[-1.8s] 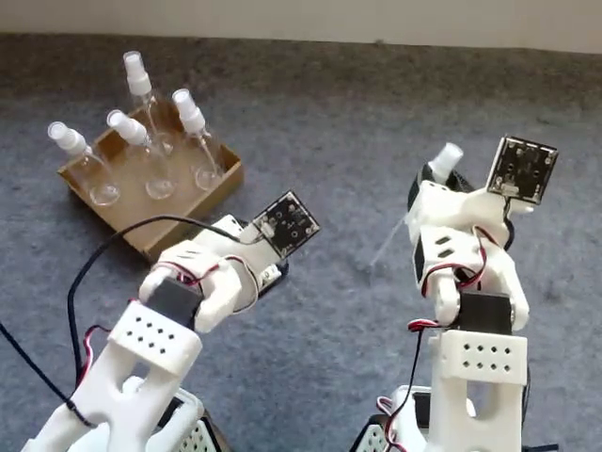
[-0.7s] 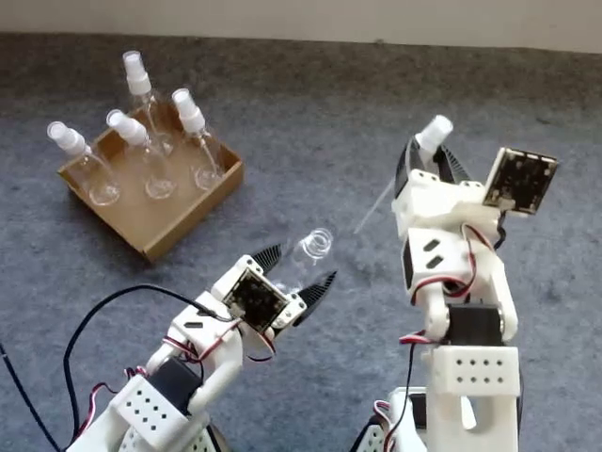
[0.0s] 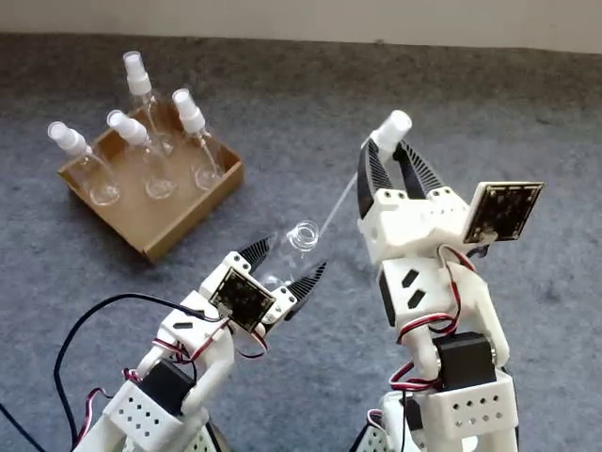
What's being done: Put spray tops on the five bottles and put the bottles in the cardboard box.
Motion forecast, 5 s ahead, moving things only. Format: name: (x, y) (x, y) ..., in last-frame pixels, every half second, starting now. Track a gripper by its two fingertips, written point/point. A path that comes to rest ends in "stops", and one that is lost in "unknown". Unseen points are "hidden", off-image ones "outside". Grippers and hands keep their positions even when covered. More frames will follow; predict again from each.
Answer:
white spray top with tube: (385, 141) (385, 141) (385, 141) (385, 140) (386, 135) (387, 130) (388, 128) (393, 136) (405, 158) (375, 171) (362, 186)
left gripper: (274, 235)/(326, 262) (275, 239)/(328, 266) (277, 243)/(329, 270) stops
right gripper: (370, 139)/(399, 141) (370, 139)/(399, 141) (370, 139)/(399, 141) (370, 138)/(399, 140) (371, 133)/(402, 135) (373, 128)/(405, 129) (373, 126)/(408, 128) (378, 134)/(414, 136) (390, 156)/(428, 159) (360, 170)/(393, 171) (347, 185)/(379, 184)

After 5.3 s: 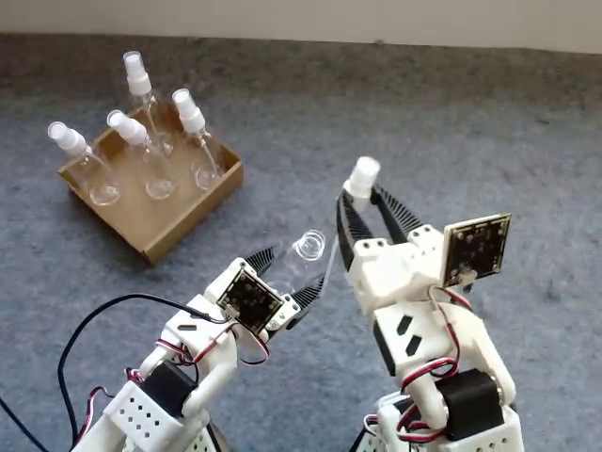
white spray top with tube: (358, 191) (383, 172) (382, 154) (364, 154) (337, 186) (314, 234) (281, 213) (248, 192) (214, 175) (222, 145) (275, 114)
clear plastic bottle: (293, 266) (293, 266) (293, 266) (293, 266) (293, 267) (293, 268) (267, 248) (241, 228) (218, 208) (226, 184) (264, 167)
left gripper: (277, 247)/(329, 272) (277, 247)/(330, 272) (277, 247)/(330, 272) (278, 247)/(330, 274) (277, 247)/(329, 276) (277, 248)/(328, 277) (248, 226)/(304, 246) (218, 204)/(280, 215) (190, 186)/(260, 189) (198, 165)/(273, 168) (243, 148)/(312, 159)
right gripper: (343, 190)/(373, 186) (367, 171)/(405, 168) (366, 151)/(405, 150) (350, 152)/(384, 150) (324, 183)/(355, 177) (324, 185)/(359, 171) (316, 210)/(341, 201) (308, 235)/(322, 230) (300, 246)/(307, 245) (283, 240)/(289, 238) (270, 234)/(276, 231)

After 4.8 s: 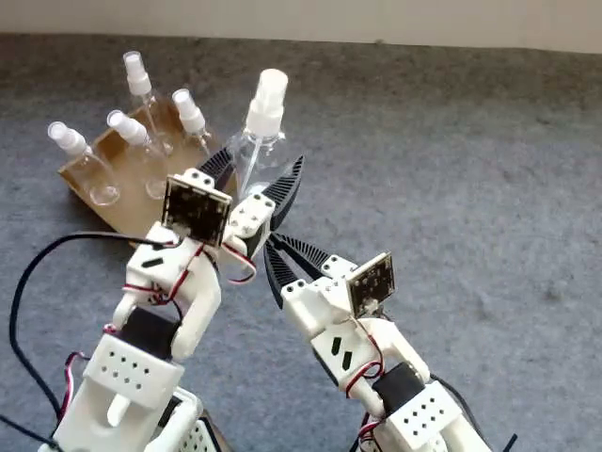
white spray top with tube: (265, 112) (289, 117) (301, 126) (269, 155) (247, 174) (188, 157) (163, 152) (150, 153) (136, 153) (123, 156) (130, 167)
clear plastic bottle: (255, 166) (277, 169) (291, 176) (277, 192) (268, 195) (208, 180) (181, 180) (164, 186) (148, 191) (136, 192) (141, 203)
left gripper: (233, 145)/(304, 155) (257, 152)/(323, 165) (273, 160)/(336, 174) (256, 169)/(324, 185) (242, 177)/(314, 186) (183, 165)/(252, 169) (157, 168)/(220, 170) (141, 175)/(198, 176) (125, 183)/(177, 182) (113, 186)/(162, 183) (119, 200)/(167, 198)
right gripper: (266, 237)/(273, 234) (275, 230)/(282, 227) (281, 225)/(287, 221) (274, 228)/(280, 224) (276, 228)/(283, 224) (290, 223)/(297, 221) stops

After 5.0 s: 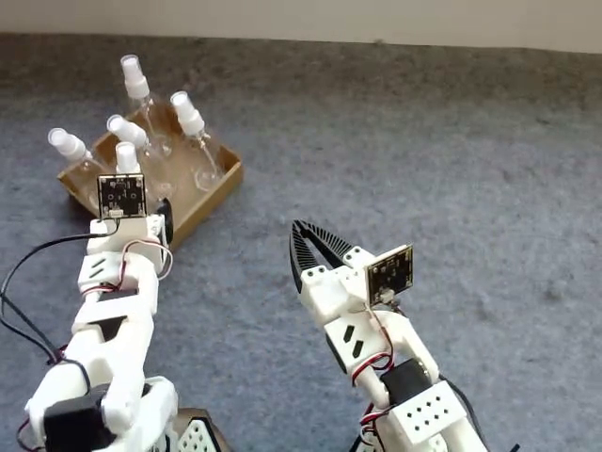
white spray top with tube: (130, 167) (130, 169) (130, 187) stops
clear plastic bottle: (141, 203) (142, 205) (144, 217) stops
left gripper: (119, 200)/(167, 198) (121, 202)/(169, 200) (115, 204)/(177, 202) (114, 203)/(178, 201) (105, 215)/(175, 211) (127, 226)/(171, 225) (149, 238)/(167, 238) (164, 252)/(171, 253) (175, 268)/(181, 270) (181, 292)/(187, 294) (183, 315)/(190, 317)
right gripper: (293, 222)/(300, 220) (297, 220)/(304, 218) (302, 218)/(309, 217) (302, 218)/(309, 217) (302, 218)/(309, 217) (351, 205)/(358, 205) (400, 193)/(407, 193) (416, 204)/(423, 204) (410, 229)/(417, 229) (399, 272)/(406, 272) (388, 315)/(395, 315)

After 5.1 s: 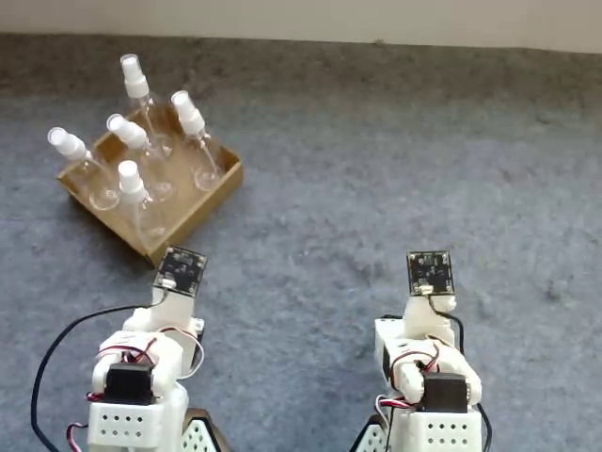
left gripper: (182, 315)/(189, 317) (164, 315)/(171, 316) (153, 315)/(160, 315) stops

